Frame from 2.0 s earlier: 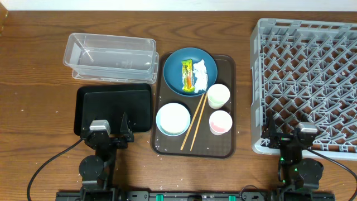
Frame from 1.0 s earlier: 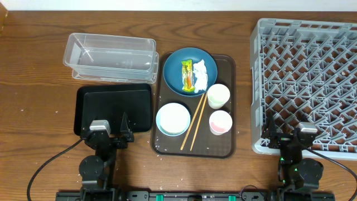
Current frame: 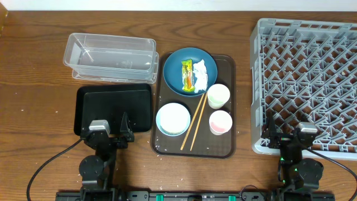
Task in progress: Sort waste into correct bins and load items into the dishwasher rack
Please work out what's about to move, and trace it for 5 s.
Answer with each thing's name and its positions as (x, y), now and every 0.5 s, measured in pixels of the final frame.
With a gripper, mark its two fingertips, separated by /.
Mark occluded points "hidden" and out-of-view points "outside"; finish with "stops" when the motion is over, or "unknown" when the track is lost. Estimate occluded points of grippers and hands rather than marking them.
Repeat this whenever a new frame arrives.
yellow snack wrapper: (188, 75) (188, 75) (188, 75) (188, 75) (188, 75) (188, 75) (191, 74) hidden hidden (134, 64) (134, 64)
robot's left gripper: (98, 117)/(125, 114) (99, 117)/(125, 111) (100, 125)/(126, 118) (111, 111)/(136, 105) (146, 64)/(171, 66) (176, 73)/(197, 78) (189, 84)/(193, 85) (172, 59)/(172, 59) (127, 49)/(142, 48) (170, 57)/(187, 60) (193, 78)/(207, 82)
robot's right gripper: (271, 113)/(302, 116) (276, 109)/(308, 112) (275, 101)/(306, 106) (275, 100)/(307, 105) (275, 101)/(306, 106) (274, 104)/(306, 109) stops

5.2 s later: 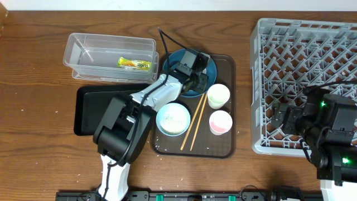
pink cup: (220, 122) (220, 122) (220, 122) (220, 122) (220, 123) (218, 124) (207, 102) (207, 87) (222, 93) (229, 101) (253, 101)
robot's left gripper: (201, 81)/(204, 82) (166, 57)/(166, 57) (121, 53)/(136, 51) (122, 66)/(145, 63) (177, 99)/(198, 104) (203, 125)/(211, 128) (193, 114)/(193, 114) (197, 84)/(197, 84) (216, 99)/(216, 99) (217, 99)/(218, 98) (167, 103)/(176, 102)
robot's right gripper: (273, 105)/(305, 110) (273, 105)/(305, 110) (273, 105)/(305, 110) (273, 105)/(305, 110) (272, 105)/(304, 110) (272, 106)/(304, 111) (274, 106)/(306, 111) (239, 103)/(258, 94) (226, 108)/(233, 93) (225, 108)/(229, 97) (249, 105)/(263, 104)

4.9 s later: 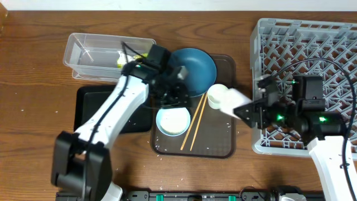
pink cup: (235, 104) (324, 89) (346, 108) (347, 115) (348, 121) (348, 121) (348, 121) hidden (348, 121) hidden hidden
pale green cup: (218, 95) (218, 95) (218, 95) (218, 95) (218, 96) (217, 99) (216, 103) (206, 77) (207, 69) (228, 67) (290, 68)
robot's left gripper: (183, 106)/(191, 105) (132, 95)/(145, 94) (130, 95)/(143, 94) (126, 95)/(147, 94) (149, 79)/(169, 80) (198, 90)/(214, 95) (206, 100)/(207, 100) (185, 65)/(186, 65) (197, 73)/(197, 73) (195, 77)/(200, 72) (154, 97)/(173, 92)
robot's right gripper: (236, 109)/(248, 105) (319, 94)/(338, 102) outside (356, 106)/outside (339, 90)/(356, 109) (293, 81)/(315, 91) (294, 83)/(316, 93) (266, 78)/(282, 79) (218, 88)/(223, 74) (217, 86)/(220, 77) (302, 74)/(317, 77)

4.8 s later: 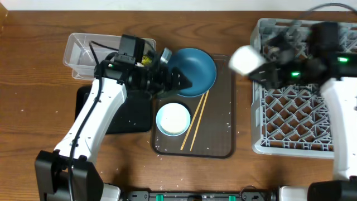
pale green cup: (247, 61) (355, 77) hidden hidden hidden hidden hidden hidden hidden hidden hidden
light blue bowl: (173, 119) (173, 119) (173, 119) (173, 119) (173, 119) (173, 119) (173, 119) (172, 119) (170, 118) (154, 111) (141, 102)
white rice: (173, 118) (173, 118) (173, 118) (173, 118) (173, 118) (173, 118) (173, 118) (173, 118) (170, 118) (154, 112) (139, 112)
robot's left gripper: (176, 93)/(191, 86) (133, 91)/(156, 87) (129, 96)/(153, 92) (128, 97)/(153, 93) (132, 99)/(158, 96) (163, 107)/(183, 109) (185, 123)/(193, 126) (188, 124)/(192, 126) (186, 127)/(186, 128) (166, 113)/(167, 113) (140, 98)/(140, 98)
robot's right gripper: (252, 76)/(263, 73) (354, 87)/outside outside outside (299, 71)/(324, 85) (261, 74)/(290, 80) (263, 77)/(292, 82) (263, 78)/(292, 84) (264, 80)/(294, 85) (266, 81)/(296, 86) (266, 82)/(296, 87)

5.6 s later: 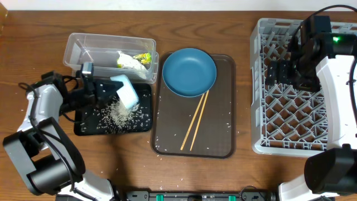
light blue bowl: (124, 92) (122, 92) (120, 92) (118, 92) (170, 108) (200, 115) (201, 116) (200, 117) (206, 111) (237, 78) (268, 45)
wooden chopstick: (192, 122) (192, 122) (192, 122) (192, 122) (192, 122) (190, 120) (186, 118) stops
robot's left gripper: (125, 86)/(125, 85) (115, 86)/(115, 85) (114, 85)/(114, 84) (121, 87)/(120, 87) (184, 113)/(184, 113) (212, 122)/(214, 123) (189, 115)/(200, 118) (121, 106)/(139, 101) (113, 109)/(130, 103) stops
robot's right gripper: (267, 83)/(297, 87) (267, 83)/(297, 88) (267, 84)/(297, 88) (267, 84)/(297, 89) (267, 85)/(297, 89) (267, 85)/(297, 89) (259, 76)/(288, 81) (221, 89)/(241, 86) (208, 117)/(218, 114) (220, 118)/(220, 118) (292, 44)/(292, 44)

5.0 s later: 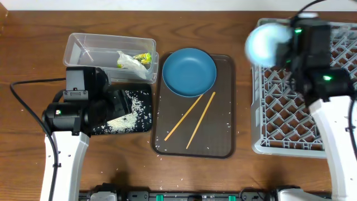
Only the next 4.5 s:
light blue bowl: (268, 45) hidden hidden hidden hidden (356, 61) stops
dark blue plate: (190, 72) (190, 72) (190, 72) (190, 72) (190, 72) (190, 72) (190, 72) (205, 58) (319, 10) (347, 42)
robot's right gripper: (292, 44)/(292, 44) outside outside outside (344, 52)/outside (251, 39)/(267, 39) (211, 72)/(217, 72) (233, 53)/(233, 53) outside outside

